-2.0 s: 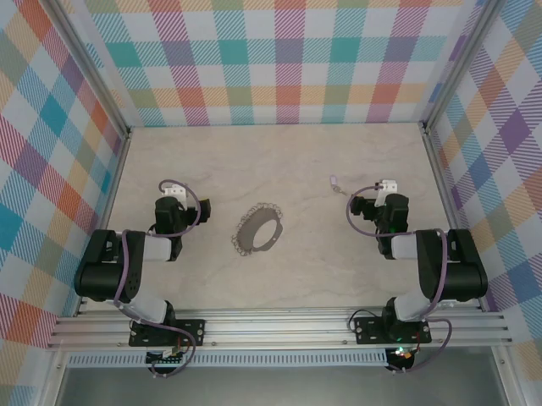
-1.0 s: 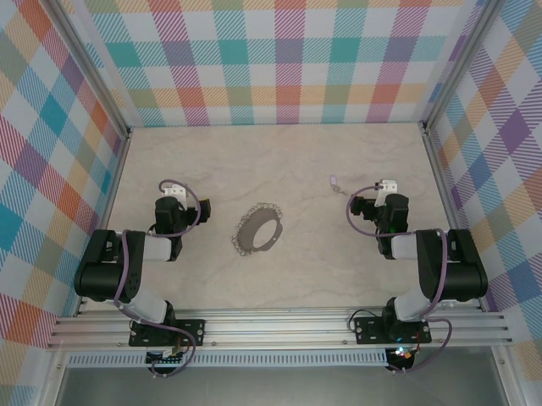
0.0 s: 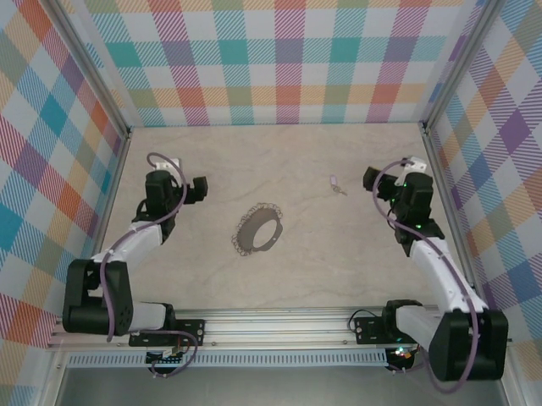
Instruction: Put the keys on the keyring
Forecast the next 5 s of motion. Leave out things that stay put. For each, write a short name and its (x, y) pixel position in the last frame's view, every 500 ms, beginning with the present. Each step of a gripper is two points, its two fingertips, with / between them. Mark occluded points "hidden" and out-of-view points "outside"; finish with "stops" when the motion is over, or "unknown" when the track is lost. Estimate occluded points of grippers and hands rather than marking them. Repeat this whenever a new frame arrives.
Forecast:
oval metal keyring plate: (257, 228) (257, 228) (257, 228) (257, 228) (256, 224) (250, 209) stops
robot's left gripper: (171, 181)/(200, 179) (199, 204)/(227, 195) (244, 229)/(272, 223) (246, 235)/(273, 228) (242, 230)/(269, 223) (238, 197)/(264, 192) (229, 189)/(255, 178) (220, 199)/(247, 187) (219, 198)/(246, 186) (218, 198)/(245, 187) (212, 198)/(239, 186)
robot's right gripper: (373, 170)/(402, 178) (351, 199)/(375, 214) (334, 215)/(360, 228) (333, 216)/(359, 229) (326, 213)/(350, 226) (318, 205)/(339, 218) (288, 186)/(307, 195) (262, 178)/(279, 185) (254, 189)/(270, 194) (264, 207)/(279, 213) (276, 208)/(290, 209)

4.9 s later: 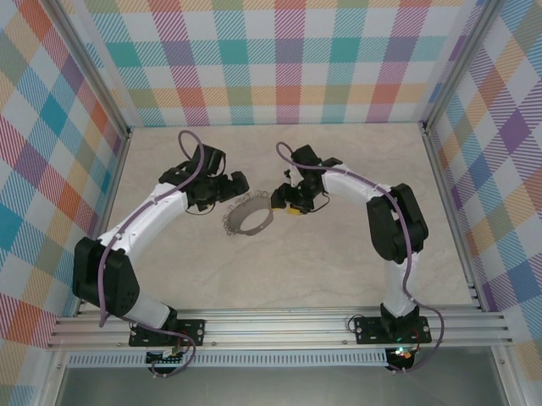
robot's left gripper: (213, 199)/(241, 187) (210, 200)/(237, 187) (208, 201)/(236, 189) (209, 203)/(236, 190) (210, 202)/(237, 189) (212, 198)/(239, 186) (210, 198)/(236, 185) (211, 198)/(237, 185) (238, 202)/(265, 200) (262, 210)/(285, 216) (270, 215)/(283, 221)
robot's right gripper: (273, 209)/(287, 212) (271, 202)/(285, 200) (266, 203)/(277, 201) (271, 204)/(274, 204) (277, 216)/(280, 215) (276, 216)/(288, 217) (275, 226)/(283, 226) (275, 221)/(283, 220) (300, 207)/(318, 210) (319, 227)/(347, 235) (328, 243)/(353, 253)

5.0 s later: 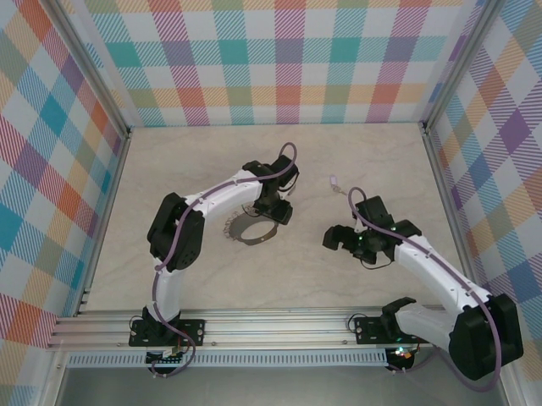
oval metal keyring plate: (253, 222) (253, 222) (253, 222) (253, 222) (255, 222) (270, 212) (308, 171) (319, 164) (322, 154) (319, 146) (319, 145)
robot's left gripper: (270, 215)/(283, 221) (273, 221)/(282, 226) (274, 222)/(282, 226) (277, 221)/(283, 224) (279, 221)/(281, 222) (289, 199)/(289, 199) (299, 160)/(300, 160) (316, 138)/(317, 138) (319, 126)/(319, 126) stops
robot's right gripper: (328, 243)/(353, 253) (327, 244)/(351, 256) (325, 238)/(348, 250) (324, 236)/(347, 248) (323, 232)/(348, 244) (317, 199)/(341, 212) (330, 159)/(345, 173) (329, 134)/(337, 144) (333, 126)/(338, 130) (328, 125)/(330, 128) (329, 121)/(330, 122)

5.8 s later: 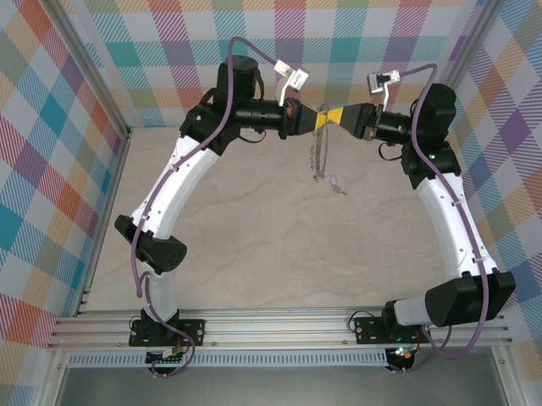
oval metal keyring plate: (320, 144) (321, 149) (322, 154) (324, 149) (321, 139) (323, 129) (326, 122) stops
robot's left gripper: (325, 120)/(326, 120) (327, 120)/(327, 120) (328, 122)/(328, 122) (324, 117)/(328, 120) (305, 97)/(317, 99) (310, 90)/(319, 89) (316, 83)/(322, 82) (321, 85)/(325, 83) (325, 87)/(329, 85) (327, 82)/(330, 81) (330, 85)/(331, 84)
robot's right gripper: (328, 115)/(328, 115) (328, 114)/(328, 114) (328, 116)/(327, 116) (329, 113)/(329, 113) (333, 99)/(333, 99) (337, 90)/(337, 90) (336, 86)/(336, 86) (337, 84)/(337, 84) stops

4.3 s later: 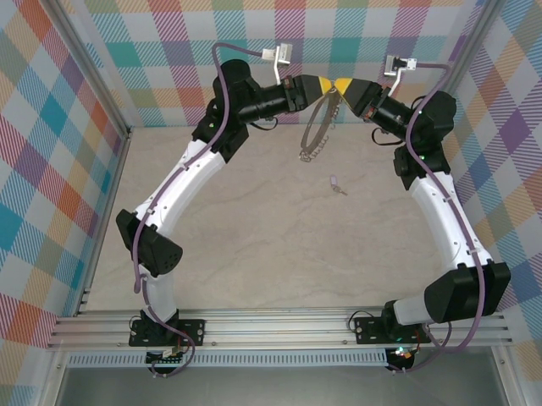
oval metal keyring plate: (321, 124) (324, 123) (326, 121) (323, 128) (324, 135) (322, 140) (326, 141) (322, 144) (322, 140) stops
robot's left gripper: (327, 86)/(330, 84) (329, 83)/(330, 82) (330, 85)/(330, 85) (327, 97)/(327, 97) (328, 105)/(328, 105) (329, 108)/(329, 108) (326, 104)/(329, 107) (308, 90)/(317, 93) (322, 90)/(325, 93) (325, 97)/(328, 100) (327, 100)/(329, 101)
robot's right gripper: (337, 82)/(337, 82) (336, 82)/(336, 82) (336, 82)/(336, 82) (350, 91)/(351, 94) (341, 110)/(341, 111) (334, 110)/(334, 111) (333, 109)/(333, 109) (334, 106)/(334, 106) (334, 102)/(334, 102) stops

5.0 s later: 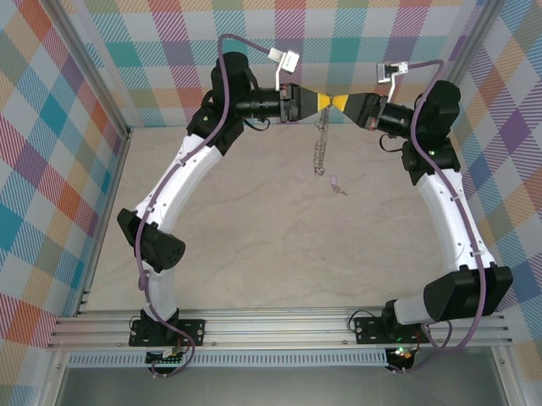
oval metal keyring plate: (322, 136) (325, 139) (329, 142) (324, 143) (309, 154) (292, 165) (285, 172) stops
robot's left gripper: (327, 99)/(329, 101) (328, 101)/(330, 102) (330, 104)/(330, 104) (332, 117)/(332, 117) (309, 128)/(309, 128) (284, 144)/(285, 144) (278, 149)/(278, 149) stops
robot's right gripper: (334, 101)/(334, 101) (334, 100)/(334, 100) (334, 99)/(334, 99) (339, 94)/(342, 97) (354, 115)/(361, 126) (340, 164)/(351, 176) (325, 177)/(337, 181) (328, 184)/(338, 184) (326, 183)/(334, 183) (330, 185)/(335, 185) (332, 190)/(332, 190)

